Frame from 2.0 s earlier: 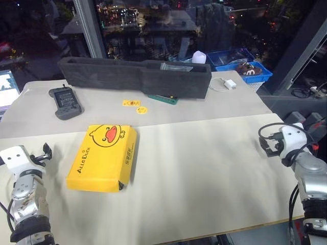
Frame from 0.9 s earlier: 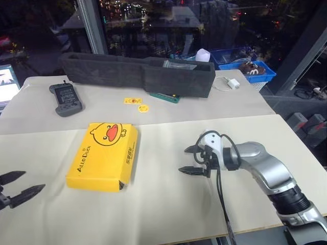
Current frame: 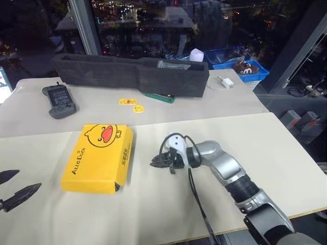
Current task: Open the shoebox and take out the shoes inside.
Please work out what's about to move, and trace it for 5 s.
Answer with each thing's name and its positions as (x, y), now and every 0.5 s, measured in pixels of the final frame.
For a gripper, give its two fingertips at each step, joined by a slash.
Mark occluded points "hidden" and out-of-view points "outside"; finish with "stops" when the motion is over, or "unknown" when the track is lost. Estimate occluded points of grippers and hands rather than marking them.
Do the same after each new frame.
yellow-lidded shoebox: (97, 159) (94, 157) (91, 155) (87, 155) (84, 154) (64, 160) (71, 163) (71, 163) (71, 163) (74, 161) (77, 154)
green shoe with white sole: hidden hidden hidden hidden hidden (97, 162) (97, 162) (97, 162) (97, 162) (102, 160) (112, 157)
green shoe with white sole: hidden hidden hidden hidden hidden (81, 162) (81, 162) (81, 162) (81, 162) (84, 160) (96, 156)
left gripper: (20, 170)/(42, 184) (15, 170)/(38, 184) (8, 167)/(34, 183) outside outside (0, 145)/(16, 165) (8, 147)/(34, 167) (24, 154)/(45, 169) (24, 151)/(45, 167) (31, 158)/(53, 177) (52, 170)/(69, 192)
right gripper: (152, 160)/(150, 164) (131, 152)/(130, 154) (112, 141)/(112, 143) (104, 135)/(103, 138) (95, 138)/(95, 141) (43, 68)/(42, 71) (78, 132)/(78, 136) (66, 161)/(65, 166) (93, 161)/(101, 173) (97, 159)/(106, 164) (109, 155)/(115, 159)

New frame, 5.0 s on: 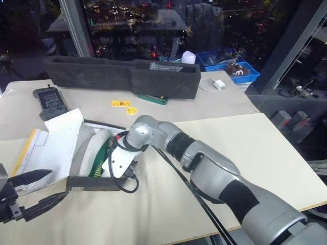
yellow-lidded shoebox: (77, 154) (79, 155) (85, 156) (90, 156) (88, 157) (88, 157) (86, 157) (85, 157) (83, 157) (84, 155) (82, 158)
green shoe with white sole: (112, 157) (92, 141) (84, 128) (149, 86) (189, 108) (188, 126) stops
green shoe with white sole: (96, 156) (88, 157) (94, 156) (102, 154) (99, 155) (99, 155) (97, 155) (95, 156) (93, 156) (97, 153) (94, 156)
left gripper: (52, 170)/(69, 192) (60, 165)/(76, 187) (64, 161)/(80, 182) (69, 159)/(84, 180) (75, 154)/(88, 175) (74, 156)/(87, 178) (49, 158)/(66, 178) (24, 160)/(44, 178) (22, 166)/(43, 184) (22, 164)/(44, 182) (23, 160)/(44, 179)
right gripper: (109, 155)/(115, 159) (91, 143)/(95, 148) (84, 133)/(84, 138) (145, 88)/(142, 92) (188, 110)/(192, 112) (189, 125)/(195, 126) (138, 131)/(150, 140) (87, 138)/(105, 155) (91, 152)/(110, 159) (99, 146)/(111, 154) (98, 152)/(105, 157)

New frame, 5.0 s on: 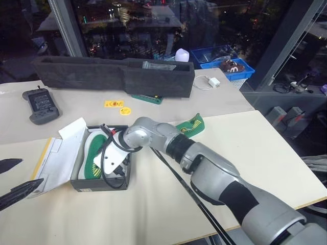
yellow-lidded shoebox: (82, 158) (80, 157) (77, 157) (79, 158) (85, 162) (89, 165) (89, 165) (91, 164) stops
green shoe with white sole: (94, 156) (83, 153) (71, 151) (88, 138) (113, 125) (150, 120) (184, 134) (203, 142) stops
left gripper: (23, 160)/(44, 179) (26, 158)/(46, 177) (29, 156)/(49, 176) (37, 154)/(56, 174) (46, 153)/(64, 172) (59, 152)/(74, 171) (67, 148)/(81, 167) (72, 146)/(86, 165) (73, 146)/(87, 165) (38, 131)/(62, 138) (0, 147)/(27, 143)
right gripper: (98, 152)/(105, 157) (88, 152)/(94, 157) (78, 152)/(83, 156) (97, 137)/(101, 141) (126, 120)/(128, 124) (165, 111)/(165, 115) (191, 126)/(191, 130) (205, 136)/(206, 139) (203, 133)/(204, 140) (239, 109)/(241, 111) (257, 134)/(253, 136)

